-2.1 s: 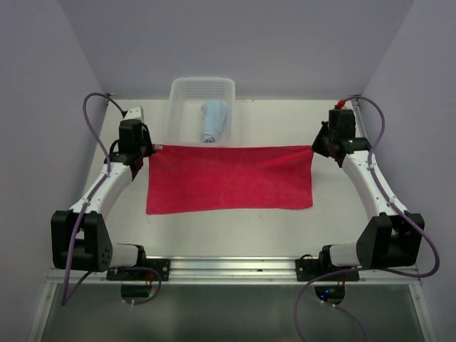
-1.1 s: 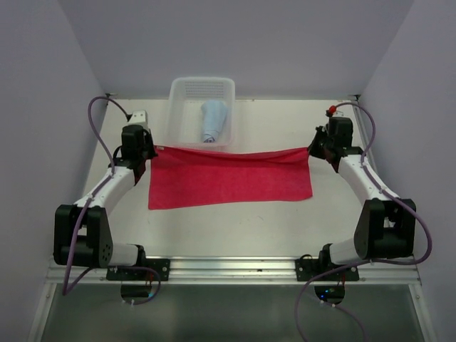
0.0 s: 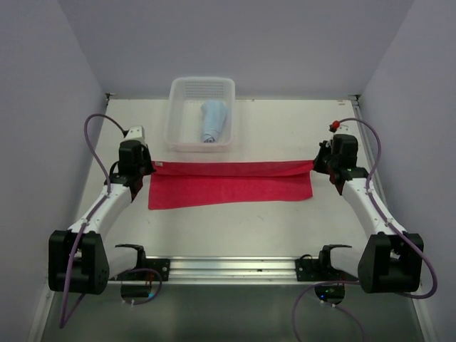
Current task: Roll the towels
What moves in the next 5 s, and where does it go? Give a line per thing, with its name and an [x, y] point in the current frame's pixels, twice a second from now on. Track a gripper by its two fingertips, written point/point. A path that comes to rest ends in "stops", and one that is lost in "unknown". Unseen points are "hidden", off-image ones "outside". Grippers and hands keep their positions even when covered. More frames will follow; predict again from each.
robot's left gripper: [148, 162]/[148, 162] [149, 168]/[149, 168] [151, 173]/[151, 173] [152, 173]/[152, 173] [156, 173]/[156, 173] [152, 175]/[159, 174] [140, 176]/[151, 173] [145, 172]/[155, 168] [149, 172]/[156, 168] [149, 172]/[154, 169] [153, 172]/[154, 172]
robot's right gripper: [315, 162]/[315, 162] [314, 171]/[314, 171] [314, 178]/[314, 178] [312, 181]/[314, 182] [307, 183]/[311, 184] [295, 177]/[300, 178] [297, 169]/[302, 171] [299, 167]/[304, 169] [302, 168]/[306, 170] stops

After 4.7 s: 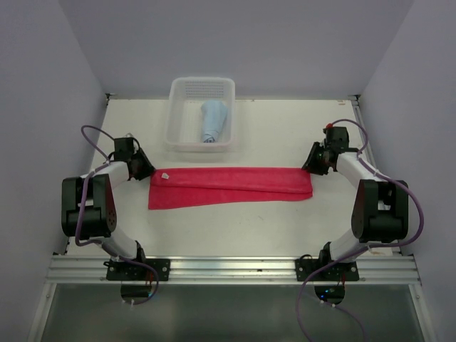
red towel: [229, 185] [229, 185] [229, 185] [229, 185] [229, 185] [229, 176] [229, 167] [230, 160] [231, 163] [231, 173] [231, 183]
robot's left gripper: [151, 173]/[155, 170] [153, 171]/[153, 171] [154, 171]/[154, 171] [154, 171]/[154, 171] [155, 169]/[155, 169] [154, 166]/[154, 166] [147, 153]/[147, 153] [139, 147]/[139, 147] [135, 143]/[135, 143] [131, 154]/[131, 154] [137, 164]/[137, 164]
robot's right gripper: [303, 168]/[307, 170] [303, 169]/[308, 172] [306, 168]/[312, 171] [306, 170]/[312, 172] [308, 168]/[309, 169] [309, 167]/[309, 167] [315, 152]/[315, 152] [320, 146]/[320, 146] [324, 147]/[324, 147] [328, 164]/[328, 164] [322, 175]/[322, 175]

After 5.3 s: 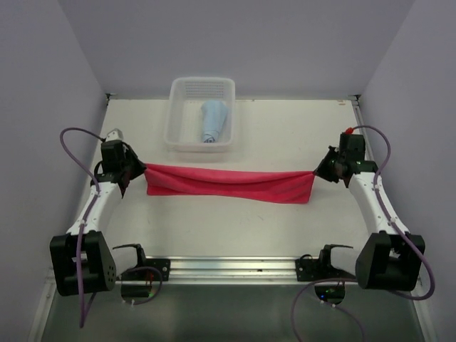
red towel: [231, 184] [229, 176] [229, 175] [229, 175] [229, 175] [229, 174] [228, 165] [228, 158] [226, 163] [225, 181] [226, 181]
robot's left gripper: [144, 165]/[144, 165] [146, 157]/[147, 156] [147, 162]/[150, 160] [150, 157]/[154, 155] [152, 157]/[155, 155] [154, 157]/[154, 157] [147, 146]/[147, 146] [137, 135]/[137, 135] [129, 144]/[129, 144] [123, 168]/[123, 168] [139, 178]/[139, 178]
robot's right gripper: [315, 172]/[315, 172] [311, 159]/[311, 159] [310, 160]/[310, 160] [310, 160]/[310, 160] [309, 161]/[309, 161] [309, 161]/[309, 161] [310, 156]/[310, 156] [318, 147]/[318, 147] [324, 147]/[324, 147] [323, 180]/[323, 180] [314, 184]/[314, 184]

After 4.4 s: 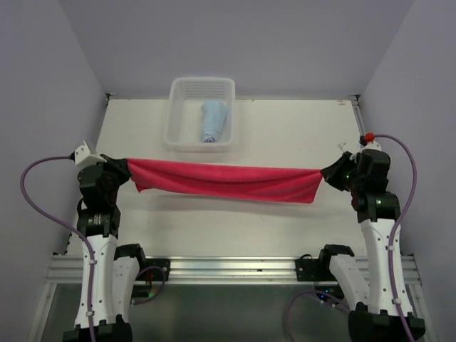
red towel: [225, 181] [226, 181] [227, 181] [227, 182] [227, 182] [227, 182] [227, 182] [228, 182] [237, 182] [254, 176] [238, 178]
robot's left gripper: [124, 159]/[124, 159] [134, 178]/[134, 178] [143, 169]/[143, 169] [146, 164]/[146, 164] [146, 162]/[148, 160] [144, 157]/[148, 154] [146, 150]/[152, 146] [154, 151]/[161, 148] [155, 149]/[162, 147] [158, 148]/[166, 146] [159, 148]/[167, 146]
robot's right gripper: [324, 170]/[324, 171] [316, 187]/[316, 187] [310, 176]/[310, 176] [309, 165]/[309, 165] [305, 164]/[307, 165] [305, 162]/[310, 165] [300, 179]/[308, 182] [302, 180]/[306, 181] [316, 177]/[316, 177] [311, 138]/[311, 138] [251, 146]/[251, 146]

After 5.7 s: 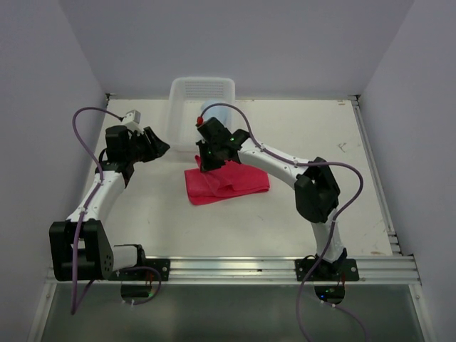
robot's left gripper: [160, 149]/[169, 146] [161, 149]/[169, 146] [163, 148]/[172, 146] [185, 172]/[191, 172] [197, 191]/[202, 192] [198, 195]/[205, 198] [199, 195]/[203, 198] [199, 197]/[200, 197] [196, 195]/[203, 199] [197, 197]/[200, 199] [196, 199]/[196, 199]
robot's right gripper: [203, 170]/[203, 170] [189, 178]/[194, 177] [212, 164]/[215, 164] [253, 162]/[254, 162] [253, 158]/[255, 158] [255, 156]/[256, 156] [256, 154]/[257, 154] [256, 156]/[257, 157] stops

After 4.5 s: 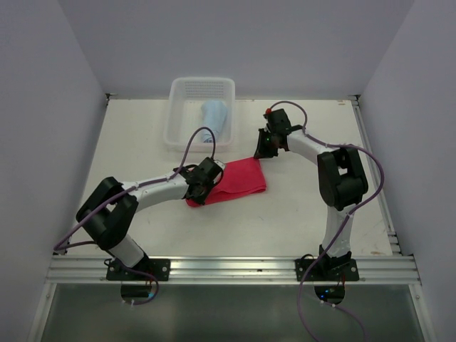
red towel: [224, 182] [224, 182] [223, 183] [223, 183] [223, 183] [225, 186] [230, 191] stops
robot's left gripper: [197, 197]/[199, 199] [196, 199]/[196, 199] [194, 201]/[194, 201] [190, 192]/[199, 198] [194, 172]/[214, 181] [199, 165]/[220, 174] [215, 165]/[234, 173] [241, 161]/[257, 167] [267, 175]/[274, 177] [270, 180]/[279, 182] [271, 182]/[280, 184]
robot's right gripper: [255, 157]/[257, 157] [255, 158]/[257, 158] [255, 158]/[257, 159] [255, 153]/[261, 154] [262, 178]/[268, 179] [263, 191]/[264, 191] [271, 205]/[275, 206] [275, 205]/[281, 208] [274, 206]/[279, 209] stops

